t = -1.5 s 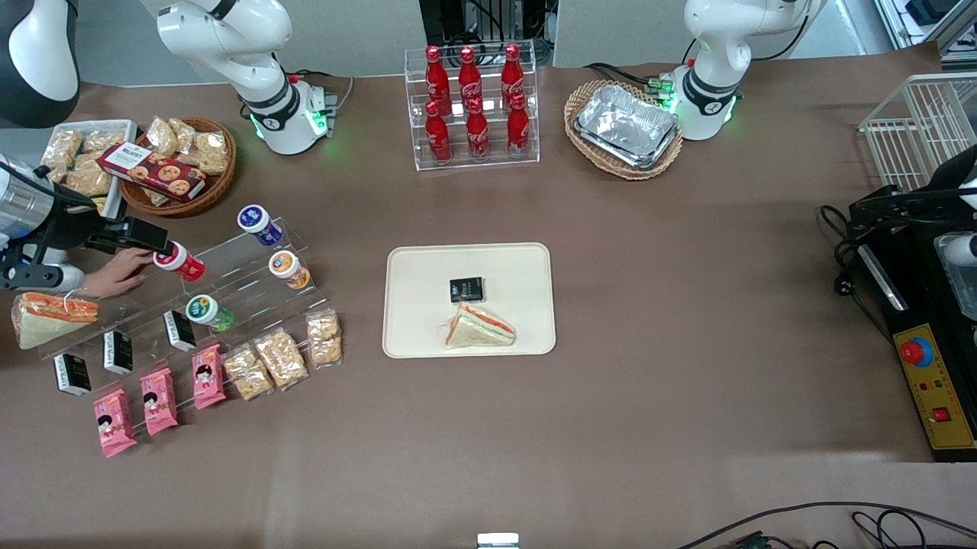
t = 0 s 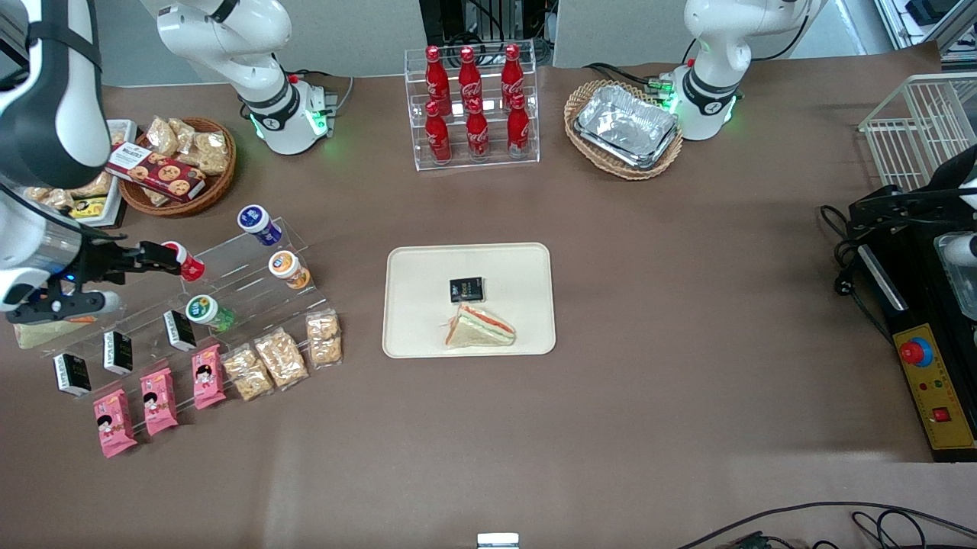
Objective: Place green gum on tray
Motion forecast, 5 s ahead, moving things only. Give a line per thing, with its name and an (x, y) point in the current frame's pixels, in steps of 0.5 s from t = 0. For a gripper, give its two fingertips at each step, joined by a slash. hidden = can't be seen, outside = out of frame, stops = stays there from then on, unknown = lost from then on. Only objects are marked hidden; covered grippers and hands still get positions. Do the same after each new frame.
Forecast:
green gum bottle: (209, 313) (209, 313) (209, 313) (209, 313) (209, 313) (205, 312) (198, 311) (191, 310) (142, 276) (226, 262) (343, 264)
gripper: (128, 278)/(178, 270) (151, 293)/(198, 283) (156, 303)/(202, 292) (169, 306)/(214, 296) (179, 311)/(222, 301) (185, 313)/(223, 304) (191, 314)/(218, 307) (169, 309)/(197, 301) (113, 274)/(146, 264) (197, 256)/(230, 250) (328, 250)/(357, 249)

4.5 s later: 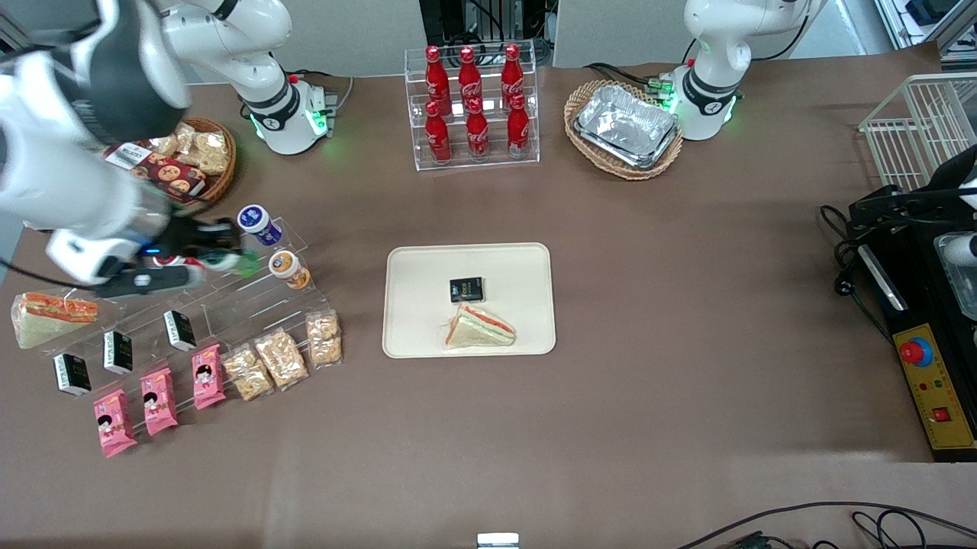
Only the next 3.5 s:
green gum bottle: (232, 261) (347, 264) (382, 262) hidden hidden (418, 274) stops
gripper: (206, 255)/(239, 249) (334, 249)/(363, 248) (370, 255)/(397, 254) (401, 263)/(426, 262) (402, 270)/(429, 270) (381, 282)/(421, 283) (289, 273)/(336, 275) (160, 259)/(210, 256)

